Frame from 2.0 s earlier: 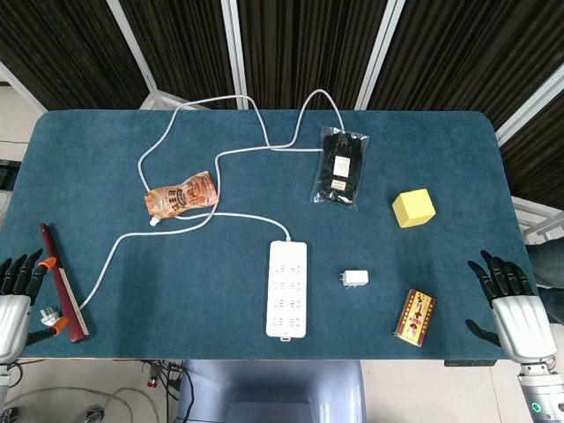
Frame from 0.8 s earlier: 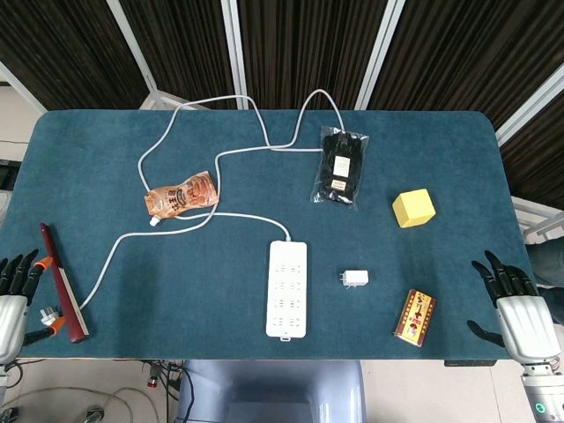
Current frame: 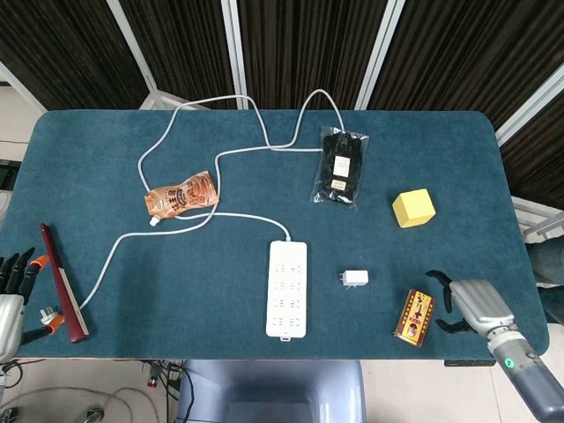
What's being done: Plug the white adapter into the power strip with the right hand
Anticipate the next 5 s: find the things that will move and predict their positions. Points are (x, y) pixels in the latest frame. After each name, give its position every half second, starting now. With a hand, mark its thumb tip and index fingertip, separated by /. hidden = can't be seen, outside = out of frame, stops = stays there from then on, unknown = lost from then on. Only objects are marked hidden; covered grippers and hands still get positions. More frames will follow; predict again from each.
white adapter: (354, 278) (354, 278) (354, 278) (354, 278) (354, 278) (354, 278) (354, 278) (352, 278) (346, 277) (340, 277) (339, 277)
right robot hand: (436, 321)/(426, 274) (410, 321)/(398, 277) (399, 323)/(389, 279) (390, 321)/(379, 278) (389, 318)/(379, 276) (384, 320)/(375, 277) (382, 318)/(371, 277) (376, 319)/(366, 276) (369, 317)/(357, 275) (360, 312)/(347, 270) (356, 298)/(347, 256)

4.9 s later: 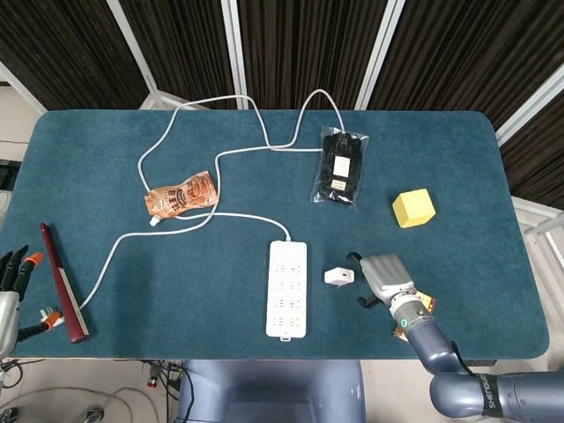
white adapter: (339, 277) (339, 277) (339, 277) (339, 277) (339, 277) (339, 277) (339, 277) (336, 275) (338, 271) (330, 263) (324, 263)
right robot hand: (358, 300)/(347, 257) (348, 286)/(343, 248) (342, 289)/(339, 255) (342, 286)/(340, 258) (340, 286)/(339, 261) (340, 286)/(339, 264) (337, 286)/(338, 265) (334, 283)/(336, 263) (337, 279)/(337, 260) (330, 272)/(327, 251) (324, 272)/(321, 252)

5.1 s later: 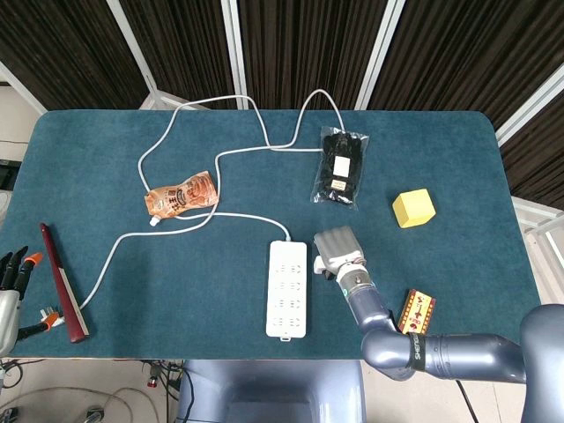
white adapter: (323, 263) (313, 256) (301, 259) (300, 261) (300, 263) (300, 264) (300, 265) (300, 265) (299, 267) (298, 268) hidden
right robot hand: (323, 272)/(320, 252) (312, 265)/(311, 245) (300, 269)/(300, 249) (299, 270)/(300, 250) (300, 271)/(300, 252) (298, 273)/(299, 254) (299, 273)/(299, 254) (299, 275)/(299, 256) (298, 277)/(298, 257) stops

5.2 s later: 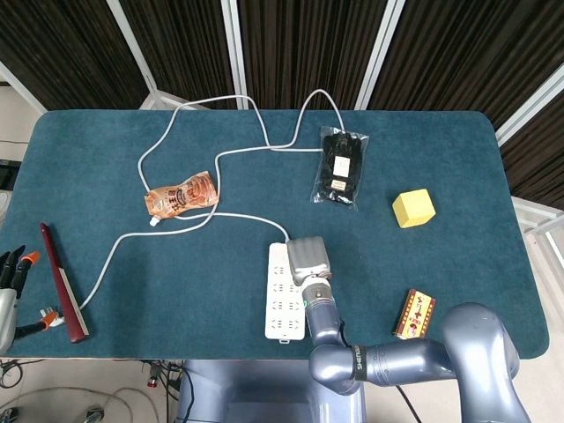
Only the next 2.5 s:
right robot hand: (295, 279)/(295, 260) (294, 279)/(295, 261) (296, 281)/(295, 262) (298, 282)/(296, 263) (311, 275)/(304, 242) (348, 264)/(342, 226)

